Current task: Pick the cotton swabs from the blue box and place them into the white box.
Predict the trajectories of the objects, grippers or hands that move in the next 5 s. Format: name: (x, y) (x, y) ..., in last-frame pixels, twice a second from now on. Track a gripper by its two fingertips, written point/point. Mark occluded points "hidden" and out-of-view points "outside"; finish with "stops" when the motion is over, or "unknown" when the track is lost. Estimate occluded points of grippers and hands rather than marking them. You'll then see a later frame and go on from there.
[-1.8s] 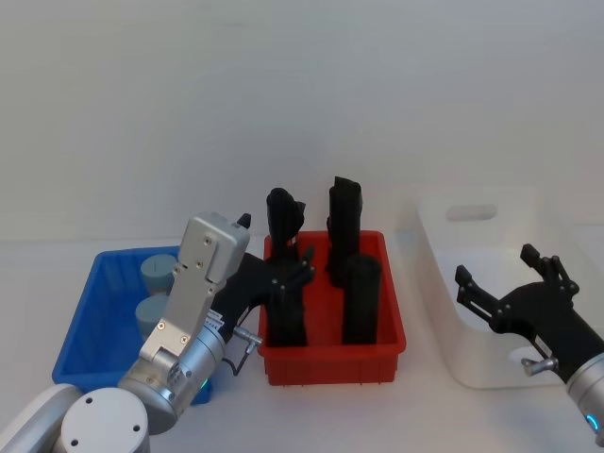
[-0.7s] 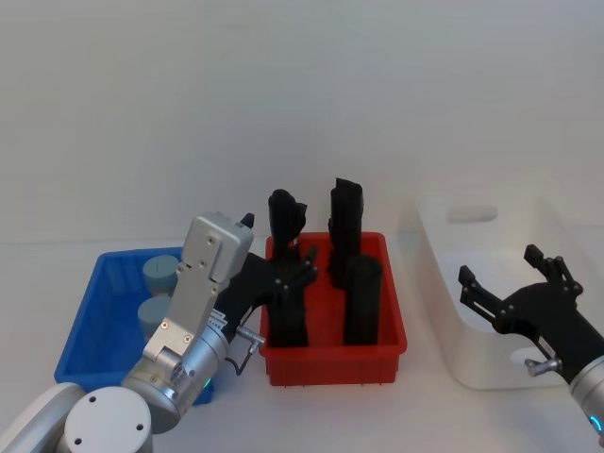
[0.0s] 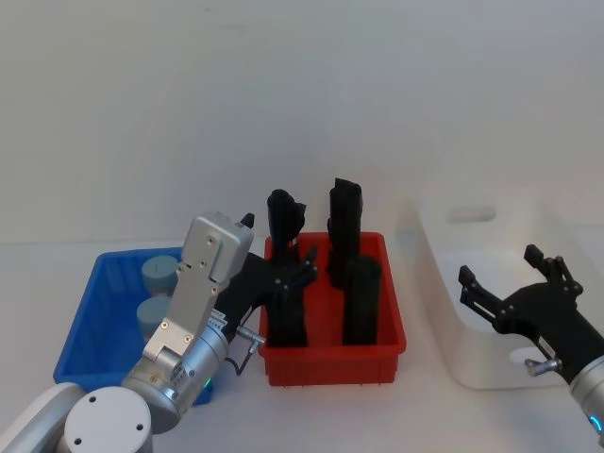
robot's right gripper: (462, 273)/(525, 252) (462, 273)/(525, 252) (462, 273)/(525, 253) (462, 273)/(525, 253) (453, 274)/(515, 253) (452, 273)/(512, 253) (451, 276)/(508, 258) (423, 278)/(478, 258) (391, 280)/(444, 255) (363, 291)/(415, 263) (344, 296)/(394, 269)

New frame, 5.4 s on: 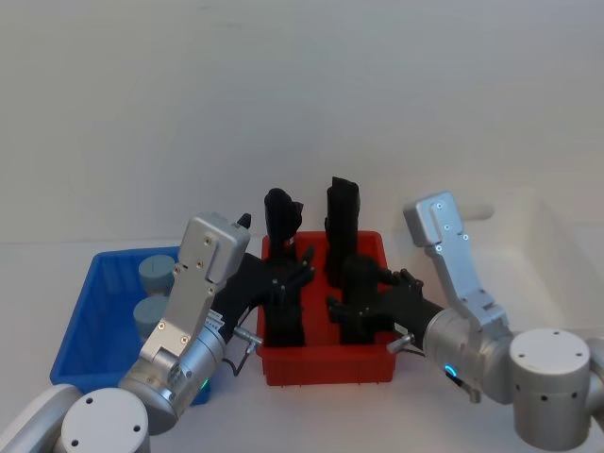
black garbage bag roll: (360, 305) (360, 305) (359, 304) (359, 304) (368, 290) (385, 254) (427, 230) (476, 208) (524, 186) (504, 279) (501, 281)
robot's left gripper: (247, 223)/(307, 253) (247, 223)/(307, 253) (248, 223)/(307, 253) (247, 223)/(307, 253) (247, 223)/(307, 253) (248, 223)/(307, 253) (248, 223)/(307, 253) (248, 223)/(307, 253) (248, 223)/(307, 253) (248, 223)/(307, 253) (231, 221)/(291, 252)
robot's right gripper: (331, 301)/(381, 275) (327, 297)/(374, 275) (336, 290)/(361, 279) (338, 289)/(358, 280) (344, 284)/(363, 276) (367, 235)/(388, 229) (422, 161)/(446, 156) (496, 128)/(523, 122) (511, 162)/(536, 157) (494, 181)/(540, 172) (484, 189)/(548, 177)

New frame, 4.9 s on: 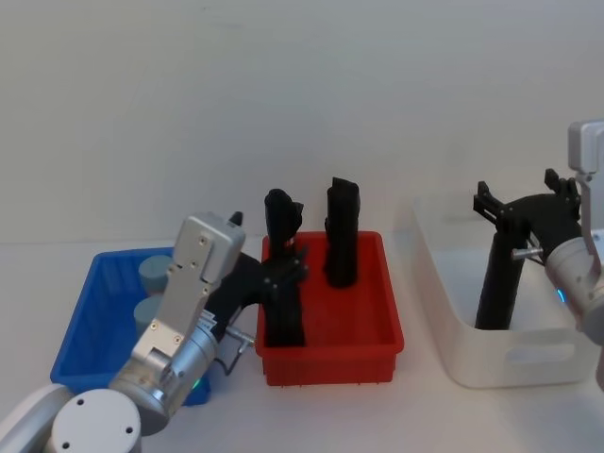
robot's left gripper: (240, 221)/(300, 252) (171, 230)/(236, 257) (110, 283)/(178, 298) (121, 287)/(187, 302) (145, 285)/(205, 302) (130, 289)/(189, 303) (119, 297)/(178, 308) (117, 302)/(176, 312) (119, 308)/(176, 317) (121, 309)/(177, 318) (130, 310)/(169, 317)

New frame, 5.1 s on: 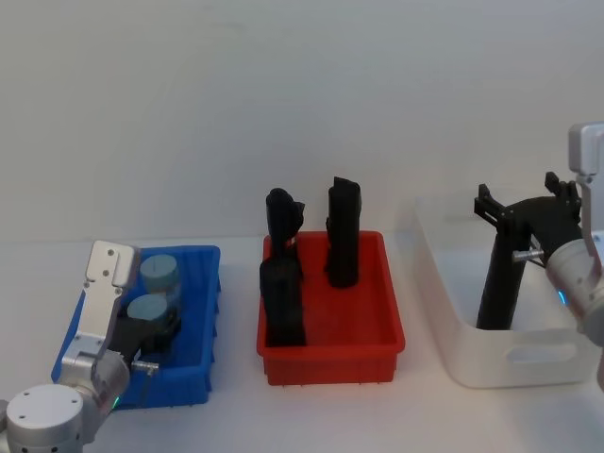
cotton swab jar with blue lid: (153, 328) (154, 289) (155, 249) (164, 194) (188, 112) (227, 40) (249, 32) (271, 24) (270, 55) (263, 84) (270, 96)
robot's left gripper: (130, 310)/(169, 317) (128, 294)/(167, 301) (126, 245)/(168, 251) (135, 174)/(181, 182) (157, 89)/(208, 100) outside/(264, 6) outside outside (240, 40)/(290, 51) (235, 63)/(282, 75) (243, 70)/(289, 82)
robot's right gripper: (483, 191)/(547, 180) (483, 191)/(547, 180) (479, 189)/(543, 176) (447, 181)/(509, 158) (413, 184)/(472, 152) (387, 188)/(443, 153) (360, 177)/(415, 140) (352, 155)/(409, 115) (344, 145)/(402, 103) (324, 164)/(376, 122) (306, 177)/(354, 137)

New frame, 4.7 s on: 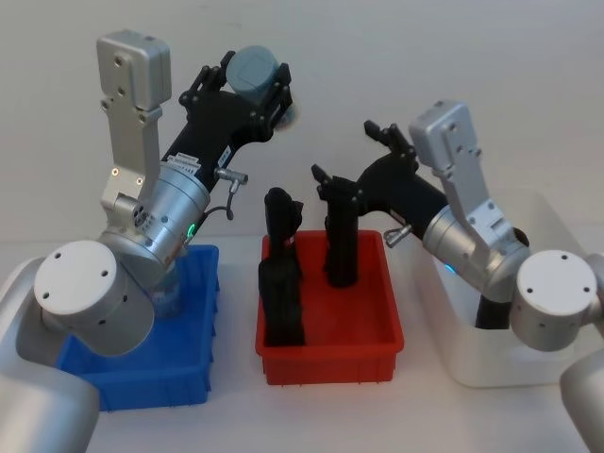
cotton swab jar with blue lid: (261, 88) (276, 102) (290, 116) (299, 124) (305, 126) (306, 126) (302, 128) (303, 129) (354, 129) (425, 134) (492, 154)
robot's left gripper: (236, 66)/(282, 77) (251, 76)/(296, 89) (267, 94)/(309, 108) (278, 99)/(320, 114) (284, 101)/(325, 117) (283, 101)/(324, 117) (282, 101)/(324, 117) (273, 99)/(333, 121) stops
robot's right gripper: (317, 171)/(367, 130) (302, 175)/(350, 135) (296, 159)/(346, 119) (289, 162)/(337, 117) (285, 163)/(328, 113) (285, 157)/(319, 115) (288, 153)/(315, 118) (289, 153)/(316, 119) (334, 148)/(366, 120) (401, 145)/(437, 126) (468, 157)/(507, 149)

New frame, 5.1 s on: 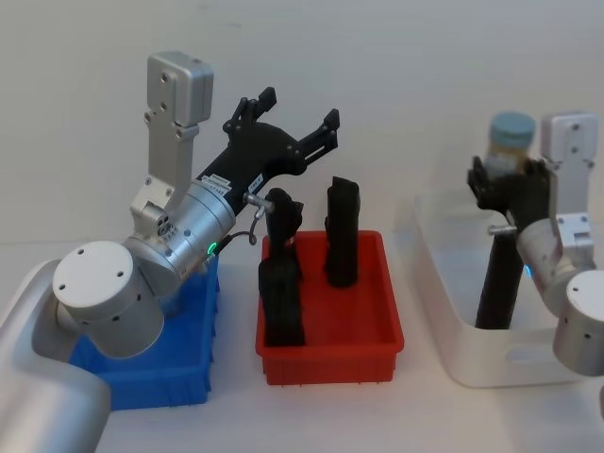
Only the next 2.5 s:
cotton swab jar with blue lid: (506, 159) (537, 187) (534, 166) (514, 256) (507, 291) (508, 290)
robot's right gripper: (480, 163)/(519, 157) (508, 187)/(545, 190) (502, 165)/(539, 172) (490, 150)/(546, 163) (490, 147)/(545, 159) (490, 145)/(545, 158)

